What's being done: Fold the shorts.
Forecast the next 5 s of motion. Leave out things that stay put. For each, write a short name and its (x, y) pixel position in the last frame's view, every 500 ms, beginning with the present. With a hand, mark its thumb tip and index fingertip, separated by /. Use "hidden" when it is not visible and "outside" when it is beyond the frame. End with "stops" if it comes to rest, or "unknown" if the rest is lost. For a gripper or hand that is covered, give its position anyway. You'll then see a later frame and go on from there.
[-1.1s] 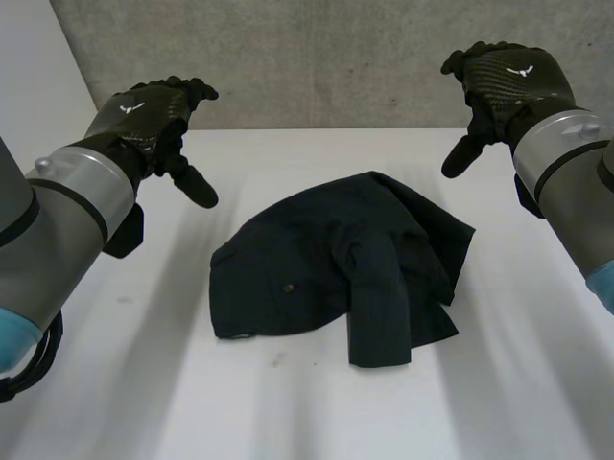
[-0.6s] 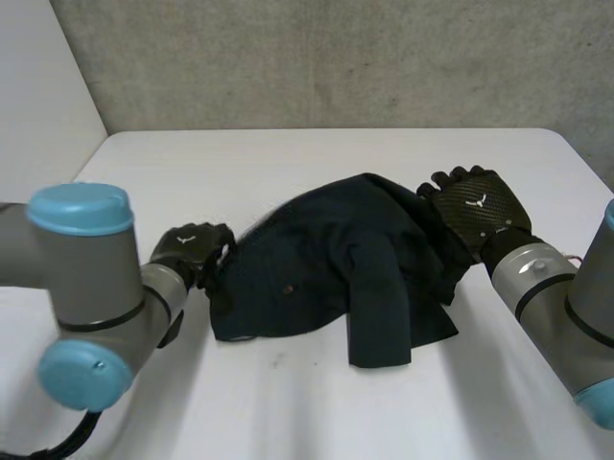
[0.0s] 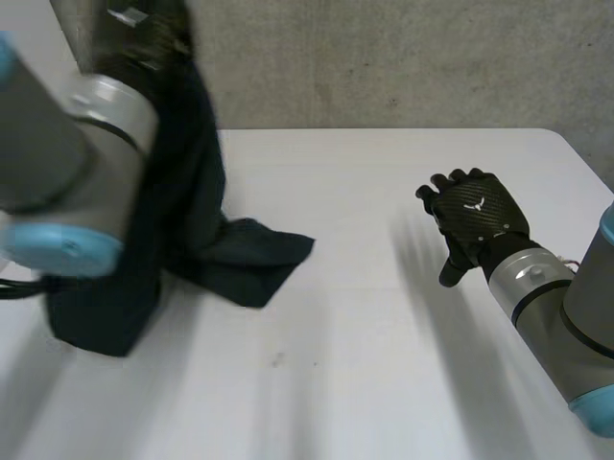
dark shorts: (171, 222) (238, 289) (251, 303) (251, 303) (236, 224) (274, 110) (301, 241) (298, 244) (294, 248) (296, 226) (299, 188)
left robot hand: (180, 72)/(186, 46) (299, 202)/(322, 122) (244, 263)/(263, 200) (146, 307)/(156, 279) (132, 153)/(142, 117) (146, 94)/(161, 43) (202, 314)/(224, 271) (187, 330)/(209, 282) (171, 346)/(193, 293) (131, 280)/(154, 222) (65, 172)/(88, 107)
right robot hand: (446, 282)/(420, 194) (461, 265)/(439, 176) (390, 278)/(367, 200) (298, 298)/(272, 235) (289, 149)/(267, 97) (343, 81)/(321, 24) (384, 322)/(356, 261) (399, 317)/(372, 262) (415, 312)/(388, 262) (447, 261)/(417, 208) (494, 180)/(456, 123)

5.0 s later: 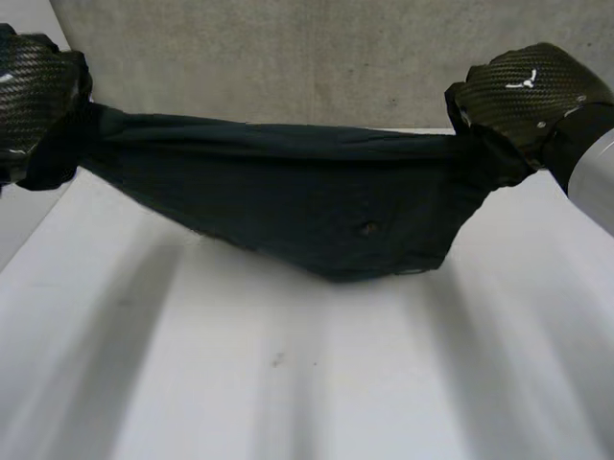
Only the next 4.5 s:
dark shorts: (299, 188) (307, 262) (317, 40) (318, 210) (327, 257) (345, 261) (341, 249) (343, 250) (348, 249) (328, 240)
left robot hand: (65, 172)/(88, 107) (184, 182)/(196, 149) outside (176, 262)/(198, 210) (202, 291)/(221, 246) (251, 207)/(257, 173) (264, 190)/(273, 125) (237, 274)/(258, 196) (235, 271)/(249, 192) (217, 245)/(219, 153)
right robot hand: (494, 180)/(456, 123) (426, 213)/(408, 181) outside (447, 251)/(418, 207) (449, 295)/(419, 256) (449, 233)/(428, 199) (436, 209)/(413, 148) (450, 308)/(437, 246) (440, 268)/(424, 230) (279, 279)/(257, 251)

